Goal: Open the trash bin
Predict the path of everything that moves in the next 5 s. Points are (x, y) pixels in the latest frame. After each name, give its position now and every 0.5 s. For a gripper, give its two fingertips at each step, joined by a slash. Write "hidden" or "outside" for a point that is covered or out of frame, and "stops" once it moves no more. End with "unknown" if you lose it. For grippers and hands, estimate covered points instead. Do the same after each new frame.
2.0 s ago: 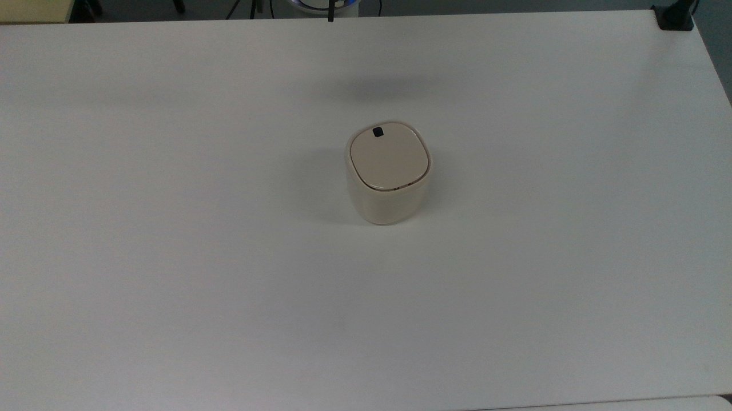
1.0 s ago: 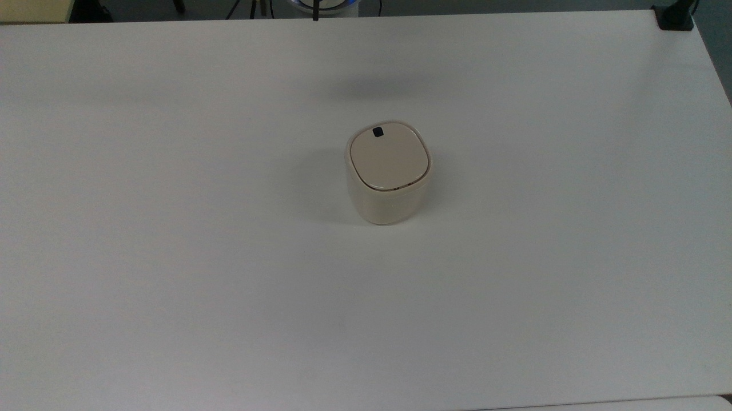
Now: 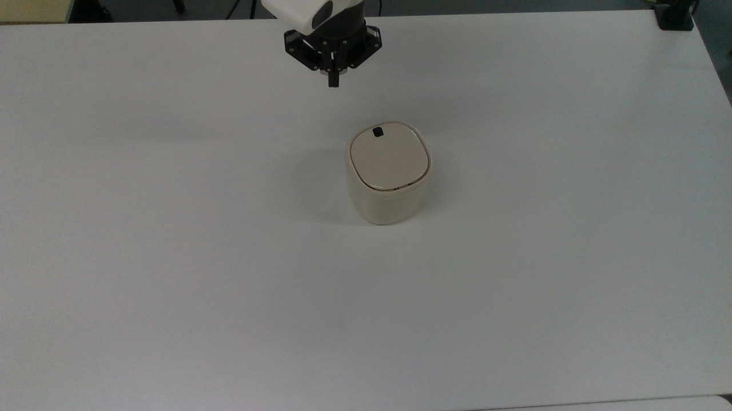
beige trash bin lid: (389, 156) (389, 156) (389, 157) (399, 163) stops
gripper: (334, 82)/(334, 82) (358, 113)/(359, 113) (369, 136)/(370, 136) (374, 141)/(375, 141) (336, 95)/(341, 94) (319, 78)/(327, 78) (297, 64)/(328, 64) (282, 59)/(342, 59) (282, 59)/(342, 59) (282, 58)/(342, 58) (284, 50)/(344, 51)

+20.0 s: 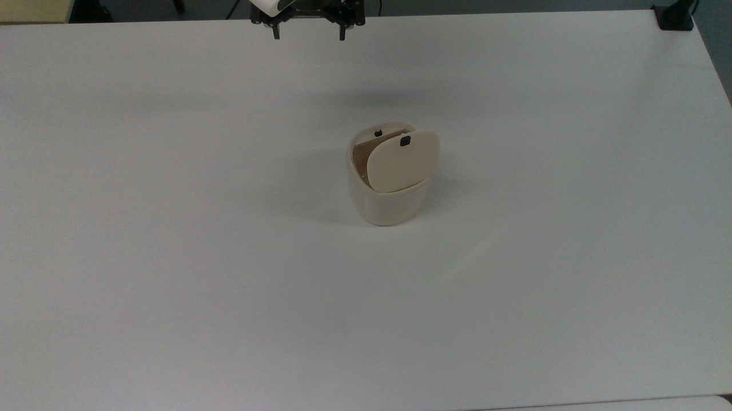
gripper: (282, 35)/(341, 37) (282, 33)/(341, 35) (279, 26)/(338, 28) stops

